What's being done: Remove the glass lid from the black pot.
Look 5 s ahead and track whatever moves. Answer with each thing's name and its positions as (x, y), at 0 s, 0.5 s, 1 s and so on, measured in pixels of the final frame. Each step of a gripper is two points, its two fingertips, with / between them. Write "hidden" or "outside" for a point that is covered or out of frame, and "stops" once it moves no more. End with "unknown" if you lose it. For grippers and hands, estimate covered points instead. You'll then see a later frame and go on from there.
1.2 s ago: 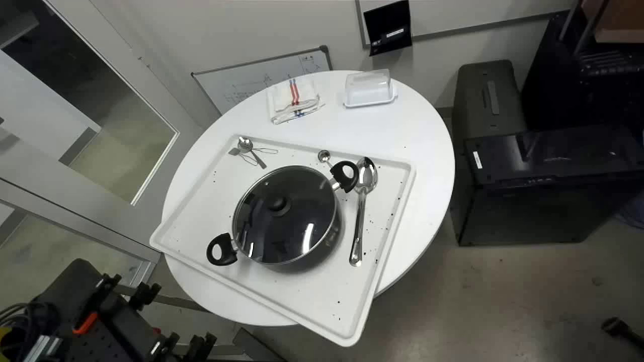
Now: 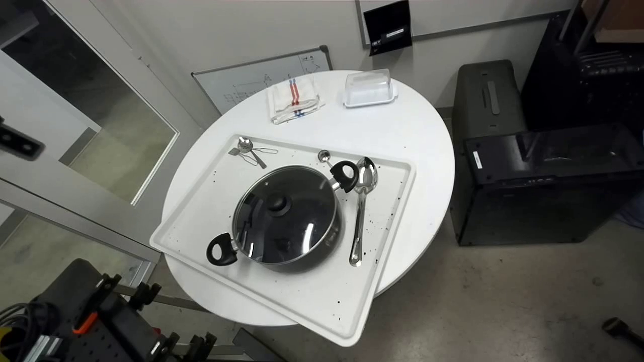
glass lid with black knob: (285, 214) (285, 214) (285, 214) (285, 214) (285, 214) (285, 214) (285, 214) (285, 212) (284, 212) (280, 210) (264, 205)
gripper: (35, 152)/outside (145, 180)/(112, 160) (217, 190)/(190, 170) (262, 201)/(239, 181) (282, 209)/(259, 190) (290, 210)/(268, 192) (291, 212)/(270, 195) (287, 207)/(275, 197) (287, 207)/(276, 198) (283, 204)/(272, 195) (267, 198)/(256, 189)

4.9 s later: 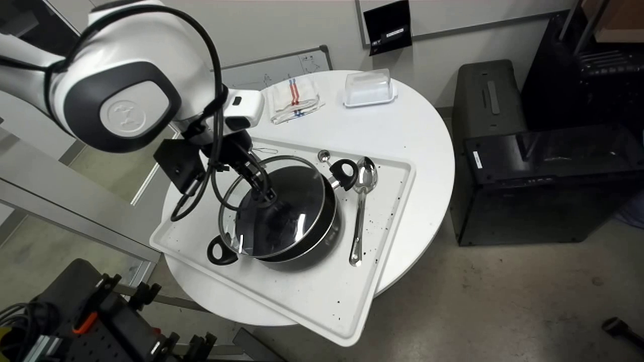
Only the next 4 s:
glass lid with black knob: (272, 206) (243, 202) (214, 199) (194, 197) (203, 200) (217, 205) (219, 207) stops
gripper: (273, 199)/(262, 190) (246, 193)/(234, 188) (211, 187)/(200, 186) (190, 186)/(179, 187) (202, 190)/(191, 191) (217, 199)/(206, 199) (223, 201)/(212, 200) (227, 198)/(207, 197) (224, 198)/(203, 198)

